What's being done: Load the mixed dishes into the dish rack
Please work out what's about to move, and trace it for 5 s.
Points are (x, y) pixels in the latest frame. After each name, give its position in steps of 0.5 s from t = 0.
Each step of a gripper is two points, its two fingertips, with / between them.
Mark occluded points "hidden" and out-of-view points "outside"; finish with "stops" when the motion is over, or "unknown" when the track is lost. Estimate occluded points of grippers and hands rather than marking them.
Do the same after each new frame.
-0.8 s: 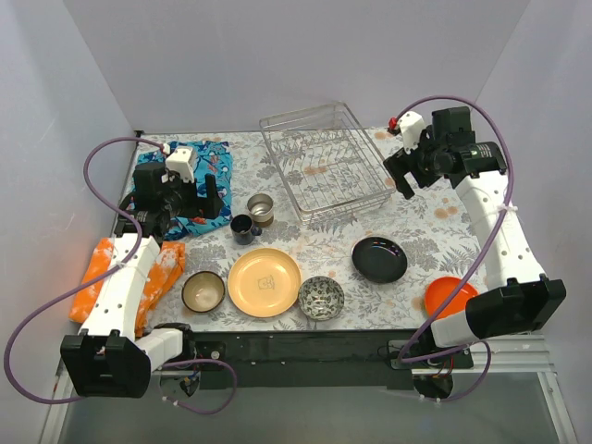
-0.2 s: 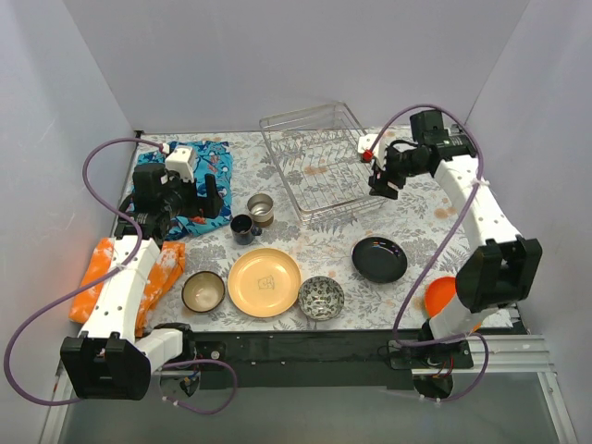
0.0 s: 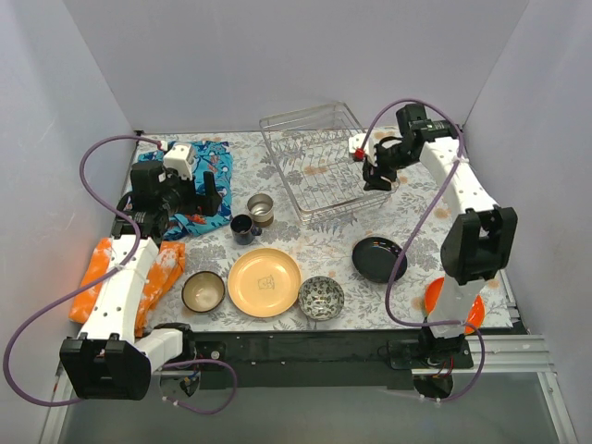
wire dish rack: (326, 163) (326, 163) (326, 163) (331, 168) (338, 174) (344, 180) (348, 180) stops
metal cup: (261, 209) (261, 209) (261, 209) (261, 209) (261, 209) (261, 209) (261, 209) (261, 209) (261, 209) (260, 208) (255, 191)
robot's left gripper: (189, 193)/(222, 198) (177, 191)/(211, 195) (173, 190)/(207, 192) (177, 192)/(210, 194) (181, 199)/(213, 199) (186, 201)/(217, 201) (215, 199)/(243, 206) (238, 197)/(260, 206) (253, 199)/(272, 208) (261, 211)/(276, 219) (267, 214)/(268, 215)
robot's right gripper: (363, 189)/(362, 171) (363, 203)/(358, 187) (359, 202)/(358, 199) (355, 203)/(355, 203) (352, 212)/(352, 212) (356, 228)/(356, 228) (356, 219)/(361, 194) (362, 190)/(378, 174) (375, 179)/(392, 170) (373, 187)/(389, 178) (374, 191)/(390, 181)

